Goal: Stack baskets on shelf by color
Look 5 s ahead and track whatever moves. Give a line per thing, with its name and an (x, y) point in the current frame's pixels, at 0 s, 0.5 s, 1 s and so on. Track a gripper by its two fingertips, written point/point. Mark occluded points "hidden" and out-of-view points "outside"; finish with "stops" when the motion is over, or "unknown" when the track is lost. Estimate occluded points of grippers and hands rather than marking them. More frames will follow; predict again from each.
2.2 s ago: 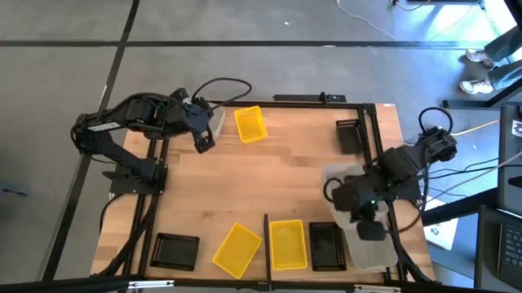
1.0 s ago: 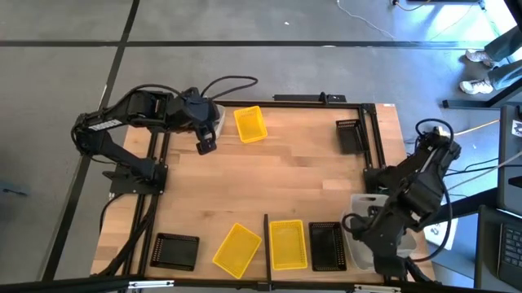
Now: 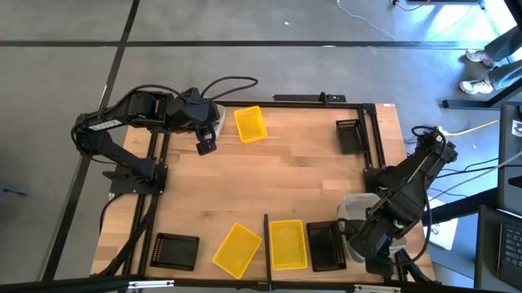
robot's right gripper: (376, 255)/(376, 253) (375, 255)/(375, 254) (375, 257)/(375, 252) (371, 255)/(371, 249) (367, 251)/(367, 245) (365, 253)/(364, 248) (368, 251)/(368, 250) (367, 251)/(367, 251) (361, 244)/(361, 244) (358, 258)/(358, 258) (358, 258)/(358, 256)

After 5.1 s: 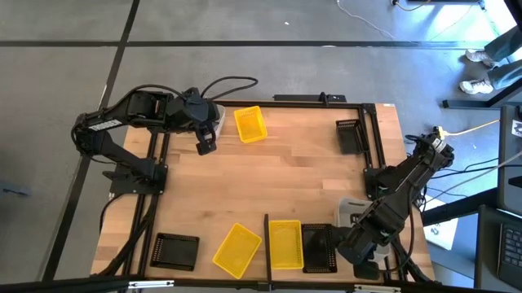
robot's left gripper: (218, 120)/(219, 123) (218, 120)/(219, 123) (218, 120)/(219, 123) (219, 122)/(220, 125) (219, 122)/(220, 125) (219, 122)/(220, 125) (220, 125)/(221, 128) (220, 125)/(221, 128) (220, 125)/(221, 128) (218, 131)/(219, 134) (218, 137)/(219, 140)
robot's right gripper: (358, 257)/(358, 257) (364, 259)/(364, 259) (360, 249)/(360, 249) (356, 250)/(356, 249) (361, 263)/(361, 259) (351, 217)/(352, 214) (349, 188)/(349, 188) (351, 198)/(351, 198) (350, 205)/(350, 205) (339, 175)/(339, 175) (346, 156)/(346, 156)

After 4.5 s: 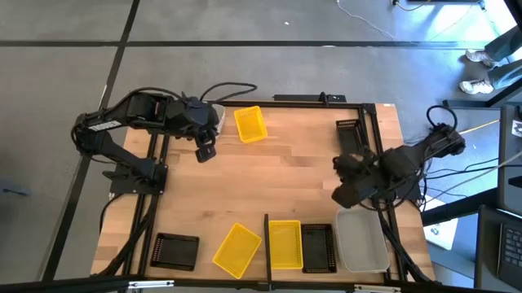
black mesh basket: (351, 137) (351, 137) (351, 137) (351, 137) (351, 137) (351, 137) (351, 136) (351, 135) (349, 141) (338, 161) (330, 202)
robot's right gripper: (339, 175)/(339, 175) (346, 156)/(346, 156) (355, 139)/(356, 139) (348, 140)/(354, 139) (343, 144)/(349, 143) (344, 145)/(349, 144) (338, 146)/(343, 146) (339, 145)/(339, 145) (341, 146)/(341, 146) (325, 170)/(325, 170) (319, 218)/(319, 218)

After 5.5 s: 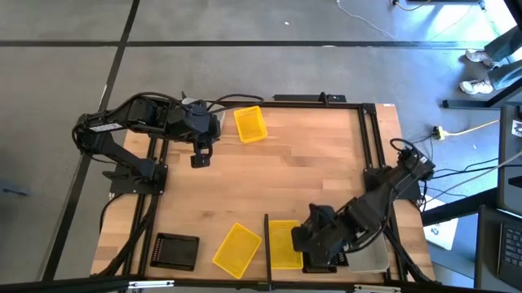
robot's right gripper: (314, 249)/(314, 249) (310, 251)/(311, 251) (307, 247)/(310, 247) (306, 235)/(307, 235) (311, 242)/(314, 242) (315, 240)/(318, 240) (320, 242)/(323, 242) (318, 241)/(322, 241) stops

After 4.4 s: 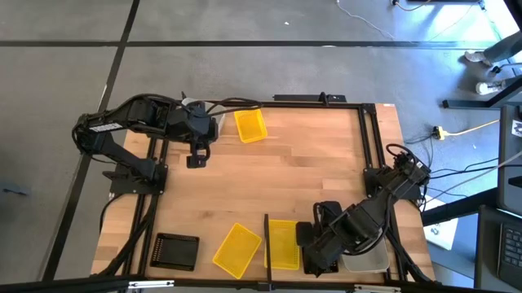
black mesh basket: (325, 248) (324, 248) (327, 250) (331, 254) (333, 257) (334, 259) (331, 257) (335, 258) (334, 255) (324, 249) (324, 249)
robot's right gripper: (318, 238)/(321, 239) (317, 240)/(320, 240) (317, 239)/(318, 239) (308, 235)/(309, 235) (320, 247)/(320, 247) (319, 243)/(320, 243) (316, 239)/(318, 239) (322, 242)/(322, 242) (316, 243)/(320, 243) (317, 242)/(323, 242) (305, 213)/(310, 210)

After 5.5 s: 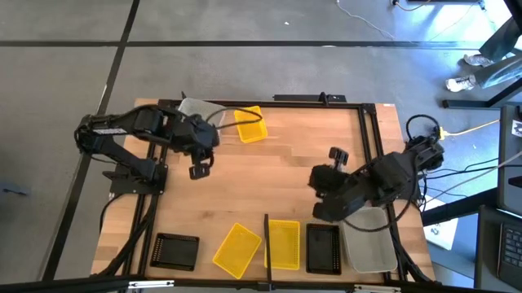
robot's left gripper: (213, 151)/(214, 154) (230, 170)/(230, 173) (236, 208)/(235, 210) (236, 218)/(235, 221) (241, 227)/(240, 229) (242, 226)/(241, 228) (240, 226)/(239, 228) stops
robot's right gripper: (309, 184)/(311, 177) (330, 160)/(332, 154) (334, 166)/(336, 160) (327, 188)/(328, 181) stops

